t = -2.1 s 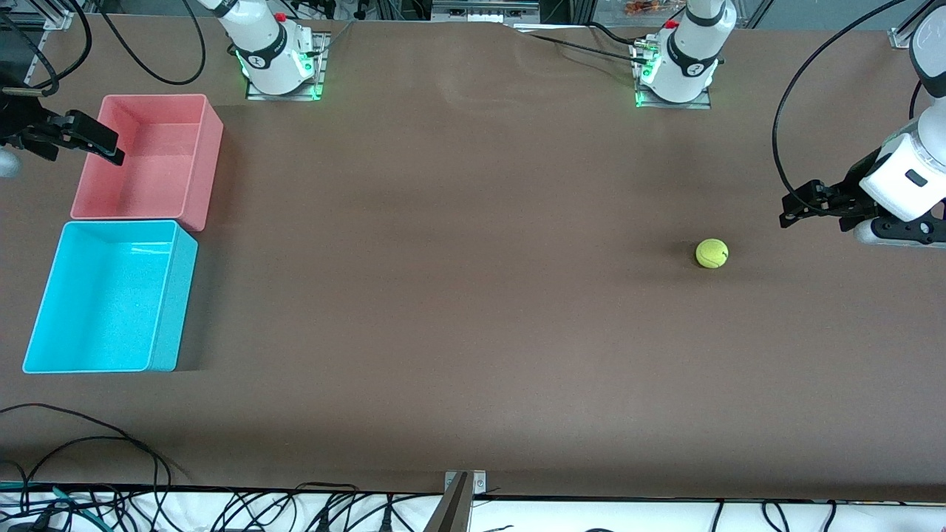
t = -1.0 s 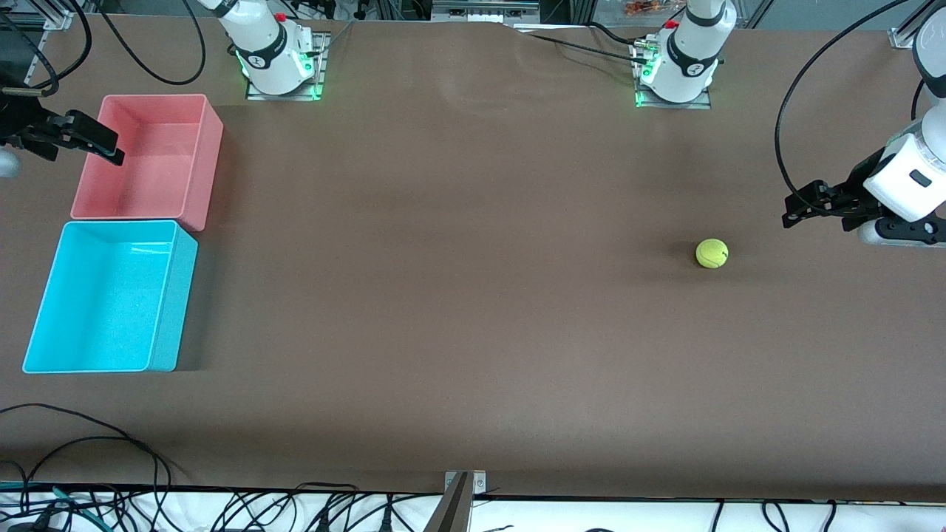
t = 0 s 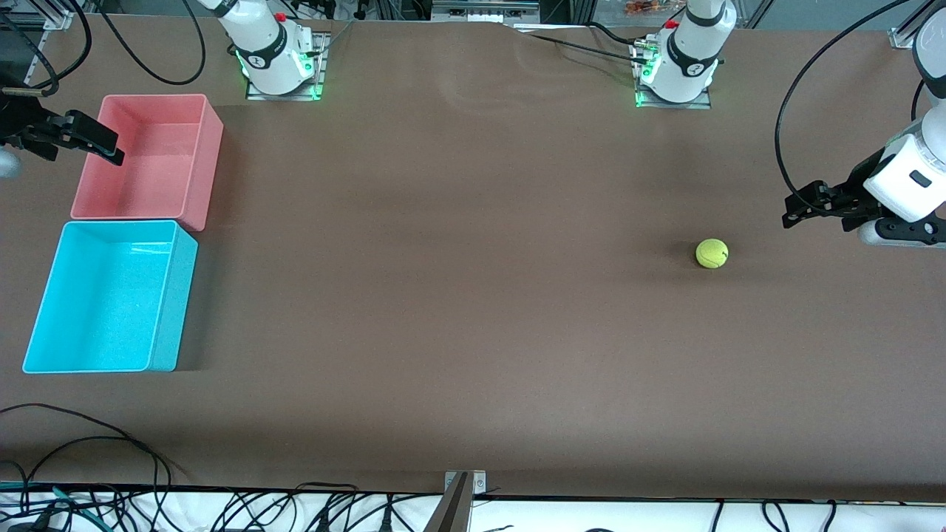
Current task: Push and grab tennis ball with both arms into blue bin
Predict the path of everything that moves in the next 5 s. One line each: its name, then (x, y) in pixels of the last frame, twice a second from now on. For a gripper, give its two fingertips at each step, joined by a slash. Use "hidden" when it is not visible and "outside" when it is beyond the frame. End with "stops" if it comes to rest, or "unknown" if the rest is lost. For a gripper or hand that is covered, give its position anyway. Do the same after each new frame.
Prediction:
robot's left gripper: (787, 221)/(842, 225) (787, 222)/(841, 225) (786, 222)/(841, 225) (786, 222)/(841, 225) (786, 222)/(840, 225) (792, 225)/(819, 227) (819, 226)/(820, 226) (859, 229)/(859, 229) (843, 242)/(843, 242) (822, 239)/(822, 240) (792, 240)/(792, 241)

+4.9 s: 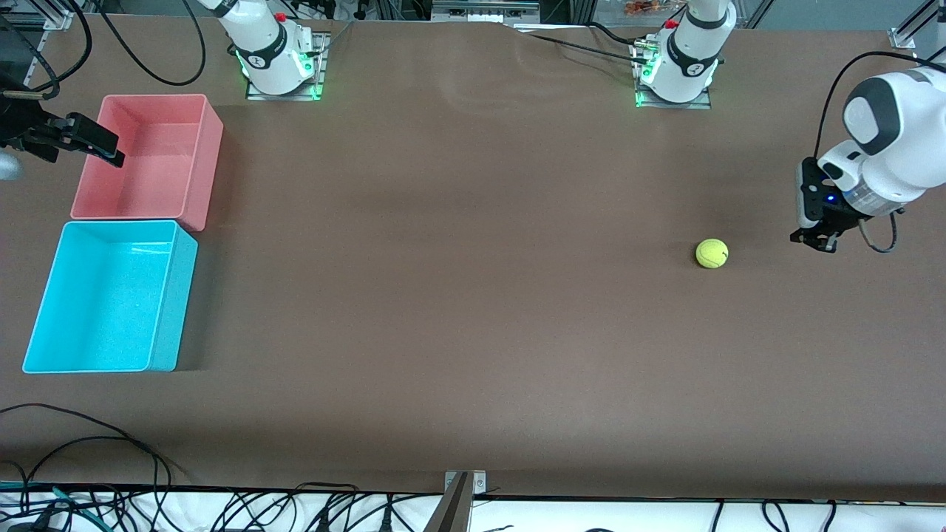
yellow tennis ball: (712, 253) (712, 253) (712, 253) (679, 252) (645, 252) (579, 250) (453, 246) (336, 243) (242, 239) (221, 233) (223, 234)
robot's left gripper: (796, 240)/(796, 241) (785, 243)/(785, 244) (773, 255)/(773, 255) (777, 257)/(778, 258) (724, 264)/(724, 264) (637, 256)/(637, 256) (713, 262)/(713, 263) (757, 253)/(757, 253) (787, 255)/(790, 258) (799, 247)/(832, 274) (788, 245)/(835, 269)
robot's right gripper: (66, 159)/(125, 163) (65, 159)/(125, 164) (64, 160)/(124, 164) (62, 163)/(123, 167) (62, 163)/(123, 167) (62, 163)/(122, 167) (62, 163)/(122, 167) (85, 173)/(144, 175) (107, 178)/(166, 178) (132, 182)/(187, 182) (157, 213)/(208, 212)

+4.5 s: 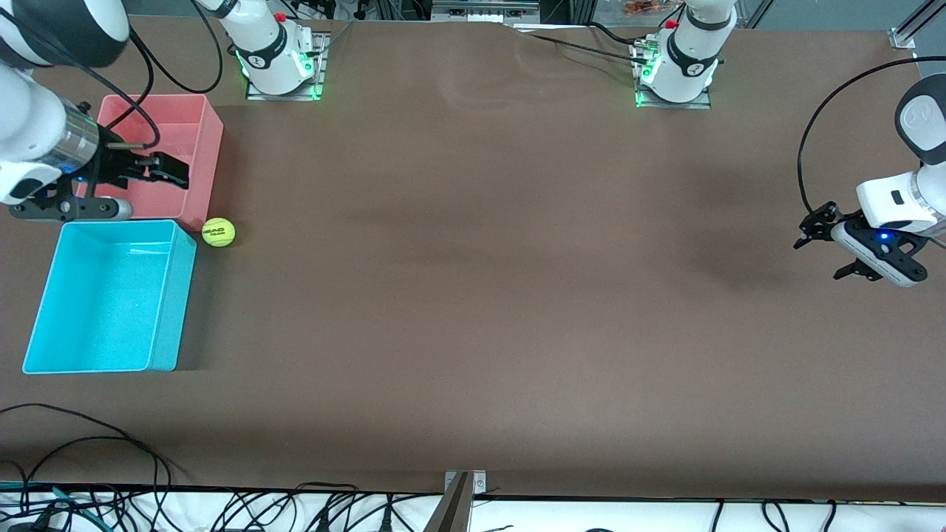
yellow tennis ball: (219, 232) (224, 235) (229, 237) (234, 239) (236, 240) (219, 239) (181, 236) (143, 233) (138, 240) (146, 250) (153, 259)
robot's left gripper: (798, 246)/(834, 274) (787, 245)/(835, 268) (778, 234)/(830, 250) (787, 221)/(844, 228) (775, 205)/(833, 210) (748, 206)/(805, 212) (747, 211)/(804, 214) (749, 213)/(806, 217) (763, 216)/(822, 219) stops
robot's right gripper: (133, 185)/(189, 184) (162, 216)/(212, 215) (195, 223)/(238, 222) (214, 233)/(252, 232) (222, 241)/(260, 240) (228, 243)/(254, 242) (207, 240)/(235, 240) (141, 232)/(174, 230) (113, 239)/(143, 234) (138, 253)/(164, 246) (147, 259)/(174, 251)

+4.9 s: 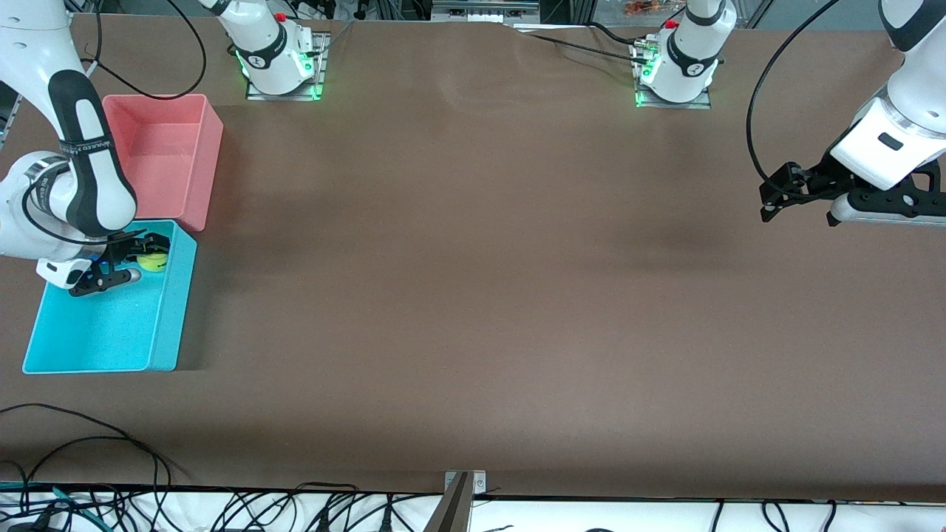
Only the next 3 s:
robot's right gripper: (149, 258)/(174, 251) (135, 266)/(171, 254) (103, 258)/(142, 247) (97, 247)/(148, 243) (89, 237)/(145, 236) (49, 200)/(110, 200) (70, 183)/(128, 182)

